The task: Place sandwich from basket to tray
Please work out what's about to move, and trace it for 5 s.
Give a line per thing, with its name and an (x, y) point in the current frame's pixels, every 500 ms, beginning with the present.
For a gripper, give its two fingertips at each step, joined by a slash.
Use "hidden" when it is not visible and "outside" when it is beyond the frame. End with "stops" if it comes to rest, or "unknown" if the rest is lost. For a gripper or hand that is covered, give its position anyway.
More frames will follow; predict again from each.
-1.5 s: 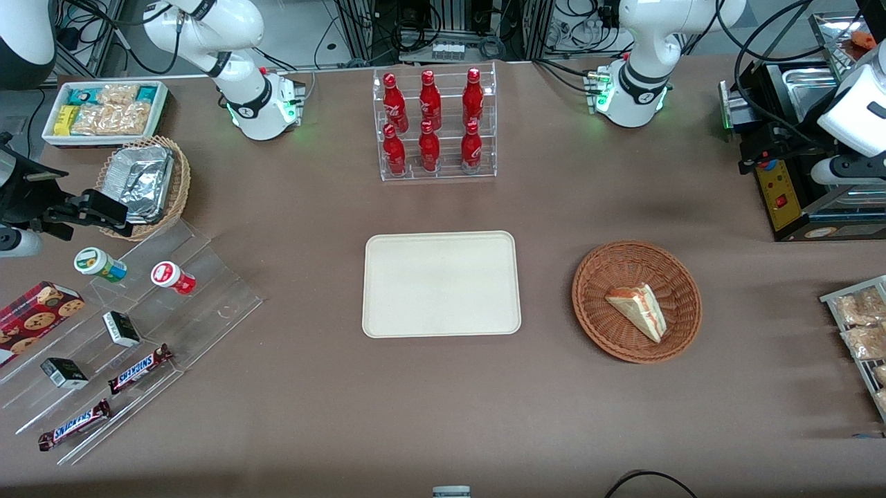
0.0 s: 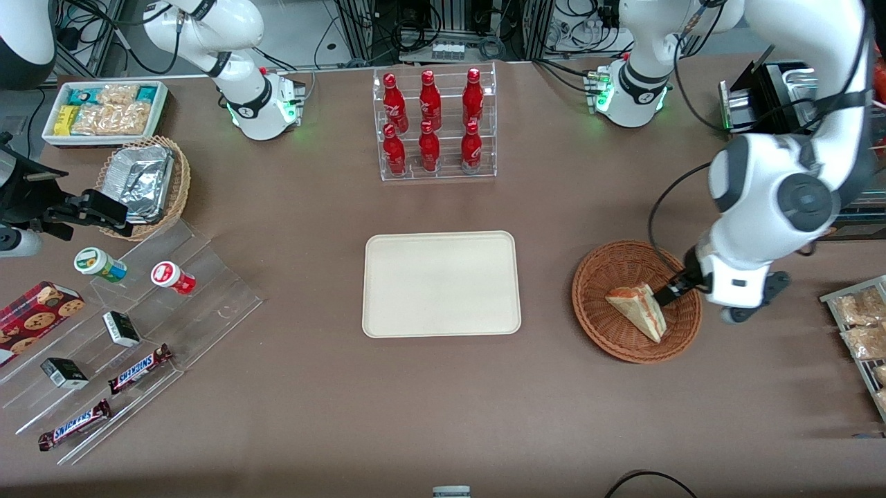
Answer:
triangular sandwich: (638, 310) (638, 310) (638, 310) (638, 310) (638, 312) (625, 293) (539, 285) (483, 278) (447, 275) (444, 279) (440, 283)
gripper: (661, 299)/(693, 274) (639, 302)/(665, 277) (637, 306)/(661, 281) (628, 310)/(651, 287) (636, 308)/(645, 300) (625, 282)/(630, 278) (533, 262)/(539, 260) (454, 250)/(460, 249) (442, 260)/(448, 259) (435, 271)/(441, 270) (431, 273)/(458, 271)

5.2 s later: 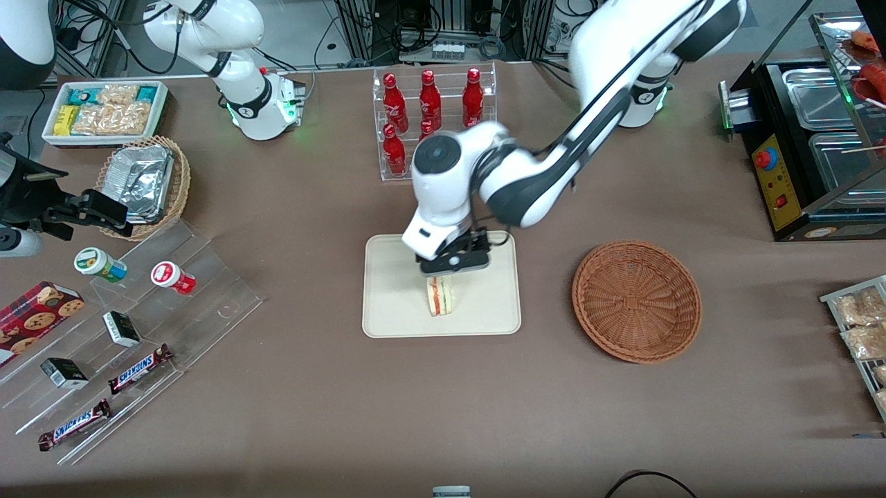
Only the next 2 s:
gripper: (435, 266)/(474, 260) (518, 238)/(565, 223) (609, 241)/(660, 225) (689, 219)/(745, 214) (767, 191)/(827, 190)

